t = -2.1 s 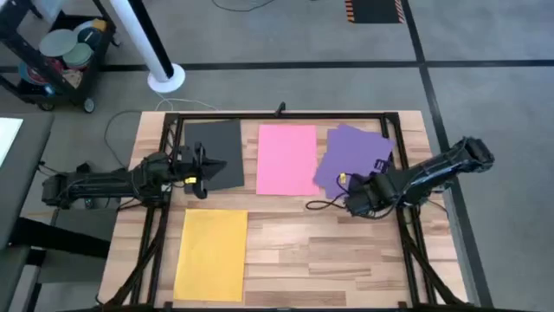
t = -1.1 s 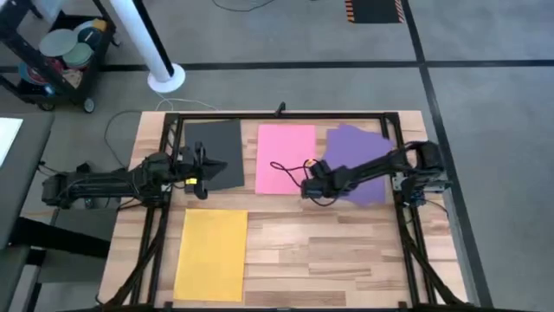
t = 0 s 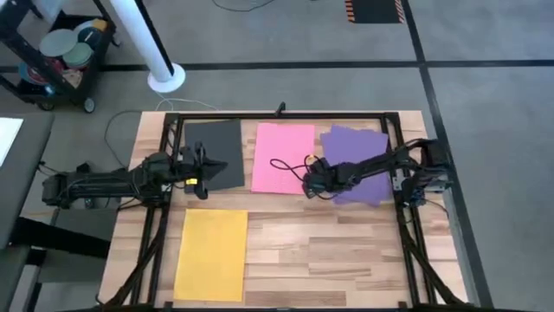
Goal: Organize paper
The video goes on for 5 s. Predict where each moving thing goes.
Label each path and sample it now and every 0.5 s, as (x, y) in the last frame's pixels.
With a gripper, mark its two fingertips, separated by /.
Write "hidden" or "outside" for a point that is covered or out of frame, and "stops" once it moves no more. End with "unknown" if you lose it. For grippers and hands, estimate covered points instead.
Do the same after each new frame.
right gripper: (319, 182)/(319, 179) (324, 186)/(324, 184) (320, 190)/(320, 187) (327, 192)/(327, 190) (328, 190)/(328, 188) (327, 184)/(327, 182) (326, 178)/(326, 175) (323, 163)/(323, 160) (321, 153)/(321, 150) stops

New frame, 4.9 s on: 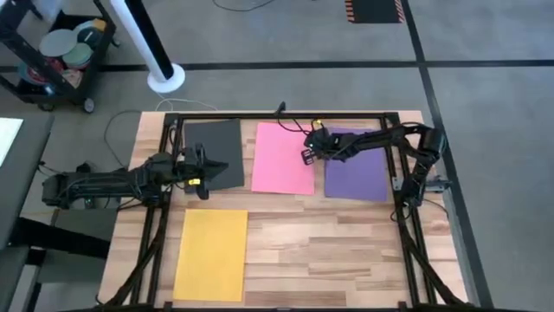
left gripper: (229, 164)/(229, 166) (229, 164)/(229, 166) (229, 164)/(229, 166) (229, 164)/(229, 166) (229, 164)/(229, 166) (228, 163)/(228, 165) (228, 161)/(228, 163) (228, 160)/(228, 162) (226, 156)/(226, 158) (222, 155)/(222, 156) (219, 154)/(219, 155)
right gripper: (321, 154)/(321, 152) (321, 154)/(321, 152) (322, 156)/(322, 153) (325, 157)/(325, 154) (326, 156)/(326, 154) (324, 148)/(324, 145) (324, 146)/(324, 143) (303, 163)/(303, 156) (255, 187)/(255, 173) (250, 186)/(251, 172) (246, 184)/(246, 171)

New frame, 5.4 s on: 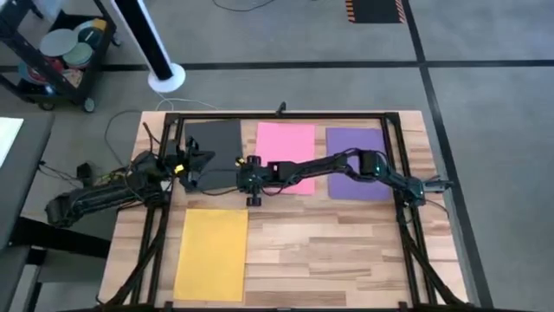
black paper sheet: (214, 155) (214, 155) (214, 155) (219, 159) (247, 181) (281, 208) (315, 229) (350, 248) (359, 244) (363, 247) (363, 248)
right gripper: (242, 183)/(242, 170) (241, 183)/(241, 171) (241, 180)/(241, 179) (244, 182)/(244, 180) (269, 205)/(269, 204) (300, 234)/(300, 233) (328, 259)/(329, 257) (355, 281)/(356, 279) (372, 281)/(373, 279) (377, 284)/(378, 282) (379, 288)/(380, 281)

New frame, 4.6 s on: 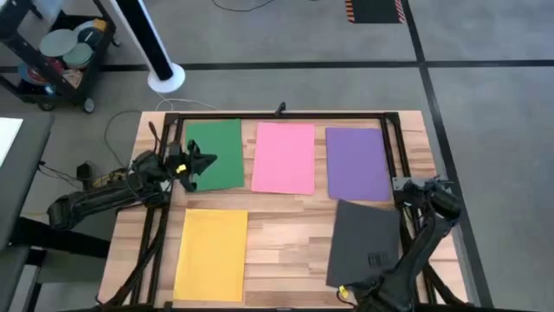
right gripper: (378, 285)/(379, 283) (379, 289)/(380, 281) (375, 275)/(370, 266) (362, 257)/(356, 251) (356, 254)/(351, 249) (357, 257)/(353, 253) (357, 259)/(354, 256) (360, 258)/(356, 255) (362, 256)/(358, 253) (357, 255)/(353, 252) (330, 242)/(327, 236)

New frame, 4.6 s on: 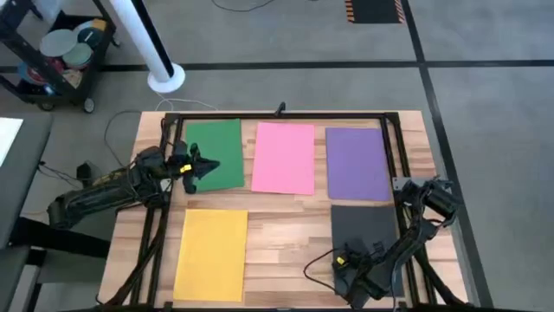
green paper sheet: (214, 155) (214, 155) (214, 155) (214, 155) (214, 155) (214, 155) (213, 155) (213, 154) (213, 157) (224, 174) (247, 208)
right gripper: (356, 255)/(352, 251) (323, 239)/(320, 232) (290, 223)/(288, 213) (261, 206)/(260, 194) (247, 192)/(248, 180) (241, 186)/(241, 175) (240, 183)/(240, 177) (240, 179)/(240, 178) (241, 182)/(241, 180) (250, 196)/(250, 195) (274, 234)/(273, 232)

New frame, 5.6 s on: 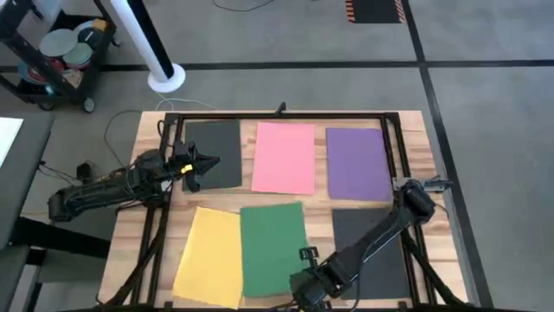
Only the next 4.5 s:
green paper sheet: (274, 249) (278, 249) (279, 249) (279, 248) (282, 247) (288, 250) stops
left gripper: (220, 158)/(220, 159) (222, 182)/(222, 184) (218, 211)/(217, 213) (213, 233)/(212, 235) (218, 237)/(216, 239) (212, 235)/(210, 237) (205, 238)/(203, 240) (204, 234)/(203, 236) (203, 230)/(201, 231) (202, 226)/(200, 228)
right gripper: (301, 279)/(300, 277) (309, 286)/(301, 274) (300, 270)/(294, 260) (288, 246)/(287, 243) (293, 245)/(291, 242) (299, 248)/(297, 245) stops

